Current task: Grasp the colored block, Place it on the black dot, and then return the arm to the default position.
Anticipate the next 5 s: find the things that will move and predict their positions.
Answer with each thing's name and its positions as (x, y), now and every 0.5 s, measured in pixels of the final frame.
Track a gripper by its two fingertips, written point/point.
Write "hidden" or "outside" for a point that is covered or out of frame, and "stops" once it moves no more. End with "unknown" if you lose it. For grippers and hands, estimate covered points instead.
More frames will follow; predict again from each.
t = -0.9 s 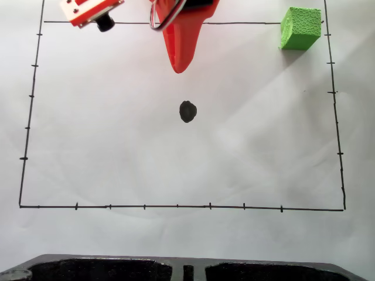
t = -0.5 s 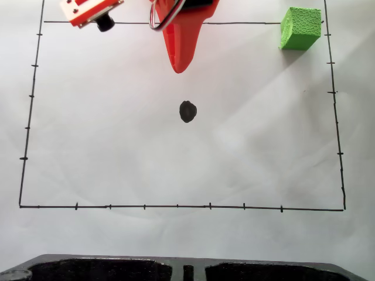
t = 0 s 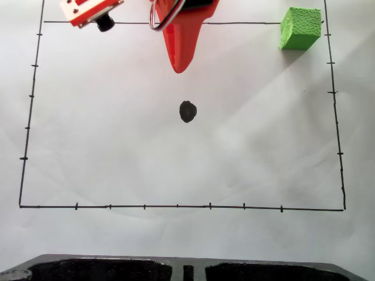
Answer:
orange robot gripper: (180, 72)/(177, 71) (182, 72)/(179, 70) (211, 47)/(208, 45) (240, 22)/(237, 20) outside (303, 31)/(299, 0) (311, 41)/(301, 0) (309, 52)/(298, 2) (302, 58)/(294, 9) (299, 54)/(294, 13) (296, 44)/(293, 13)

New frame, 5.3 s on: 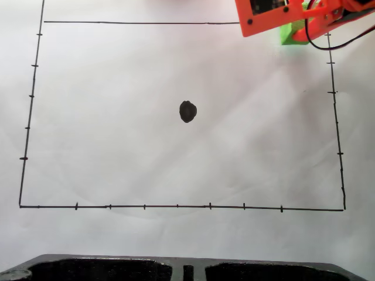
green foam block: (299, 24) (259, 51) (218, 77) (195, 93) (181, 105) (189, 109) (187, 110) stops
orange robot gripper: (295, 38)/(293, 13) (257, 65)/(253, 40) (219, 91)/(213, 66) (198, 109)/(191, 83) (186, 122)/(178, 96) (190, 128)/(184, 100) (201, 144)/(182, 99) (209, 150)/(180, 90) (195, 89)/(175, 48) (177, 22)/(173, 15) (180, 9)/(179, 8)

